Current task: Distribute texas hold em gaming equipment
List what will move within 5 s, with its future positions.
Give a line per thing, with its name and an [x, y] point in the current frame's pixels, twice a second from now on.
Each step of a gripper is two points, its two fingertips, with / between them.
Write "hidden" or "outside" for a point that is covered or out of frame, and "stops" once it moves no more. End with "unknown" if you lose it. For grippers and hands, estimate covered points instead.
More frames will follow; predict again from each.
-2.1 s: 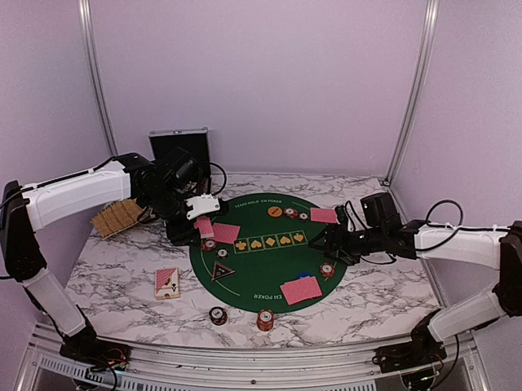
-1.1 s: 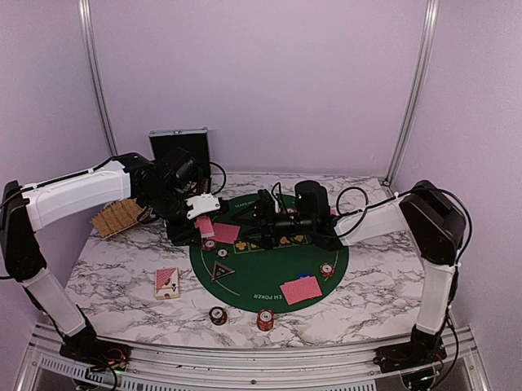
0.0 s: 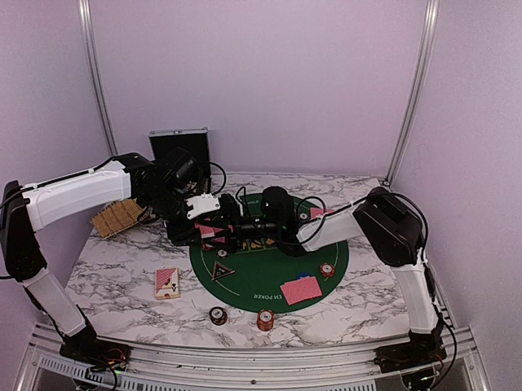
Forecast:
black nine playing card: [204, 226] [205, 226] [206, 226] [210, 229] [213, 229] [223, 230] [243, 224] [267, 200] hidden hidden [268, 247]
robot's right gripper: [198, 222]/[204, 241] [187, 225]/[193, 245] [188, 226]/[194, 245] [199, 225]/[204, 242] [210, 222]/[212, 231] [220, 220]/[220, 221] [233, 214]/[233, 214] [262, 192]/[262, 192] [267, 207]/[267, 207] [267, 223]/[268, 222] [257, 243]/[267, 237]

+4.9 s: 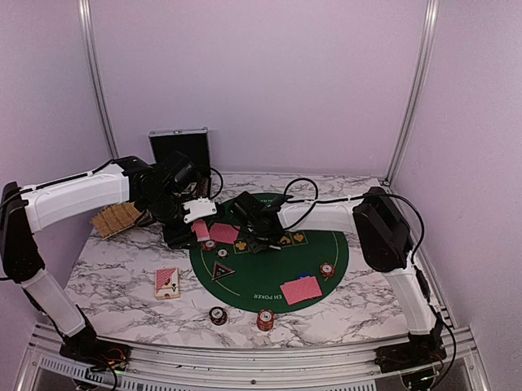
black nine playing card: [268, 246] [265, 251] [264, 249] [263, 249] [260, 248] [257, 247] stops
robot's right gripper: [258, 243]/[267, 237] [242, 253]/[263, 243] [253, 242]/[277, 239] [267, 247]/[286, 255] [261, 240]/[279, 250] [255, 233]/[272, 243] [249, 221]/[265, 233] [215, 220]/[225, 237] [206, 226]/[214, 246] [199, 223]/[205, 244] [186, 225]/[192, 246]

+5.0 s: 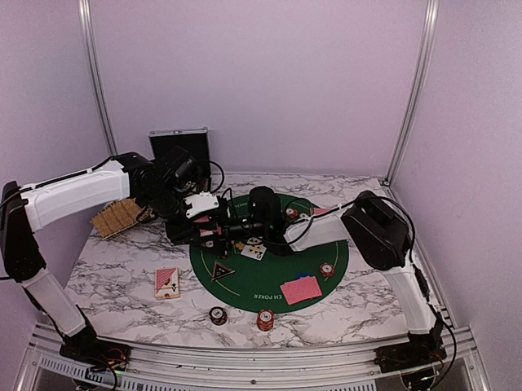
black ace playing card: [203, 224] [204, 225] [206, 226] [210, 226] [213, 226] [221, 224] [250, 209] hidden hidden hidden hidden
robot's right gripper: [187, 224]/[193, 246] [182, 227]/[188, 248] [194, 223]/[200, 241] [205, 220]/[208, 232] [216, 220]/[217, 225] [224, 217]/[224, 218] [253, 198]/[253, 198] [281, 183]/[281, 183] [266, 208]/[266, 208] [262, 225]/[262, 225] [257, 241]/[258, 241]

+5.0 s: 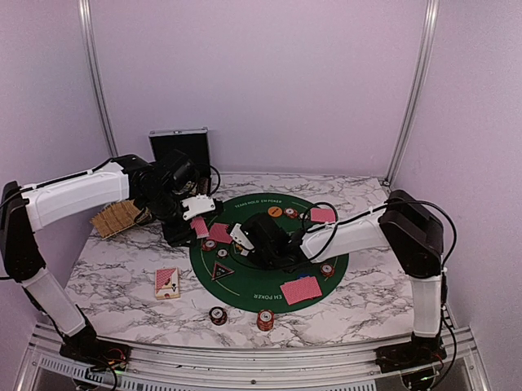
black five playing card: [199, 226] [199, 225] [199, 225] [199, 224] [199, 224] [201, 222] [201, 222] [201, 223] [202, 223] [208, 222] [215, 255]
robot's right gripper: [257, 242]/[257, 242] [247, 257]/[258, 240] [254, 244]/[275, 228] [233, 226]/[248, 230] [219, 225]/[226, 241] [202, 218]/[207, 237] [190, 221]/[194, 241] [185, 222]/[188, 241] [189, 222]/[191, 237] [200, 218]/[203, 232] [212, 223]/[214, 230]

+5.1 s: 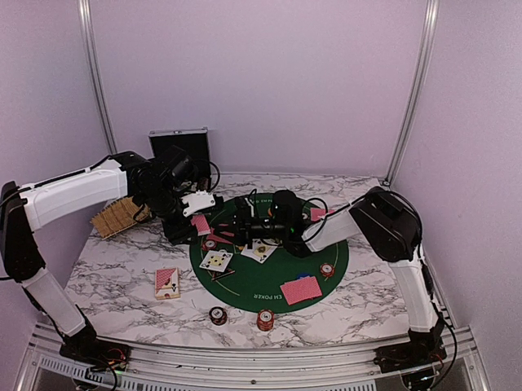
robot's right gripper: [214, 225]/[215, 232] [217, 216]/[219, 231] [210, 214]/[212, 232] [188, 221]/[191, 239] [189, 226]/[191, 238] [204, 223]/[205, 231] [211, 224]/[211, 227] [216, 225]/[217, 227] [229, 226]/[235, 240] [233, 251]/[241, 261] [229, 251]/[235, 260]

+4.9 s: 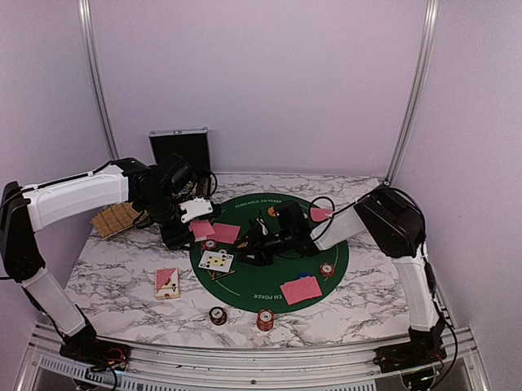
black five playing card: [216, 261] [215, 261] [217, 260] [255, 233] [268, 243] stops
robot's right gripper: [230, 251]/[237, 259] [226, 258]/[228, 261] [230, 257]/[230, 257] [269, 231]/[269, 231] [285, 244]/[285, 244] [289, 244]/[289, 244] [284, 239]/[288, 243] [283, 227]/[297, 236] [239, 220]/[248, 236] [218, 225]/[223, 244] [202, 223]/[208, 243]

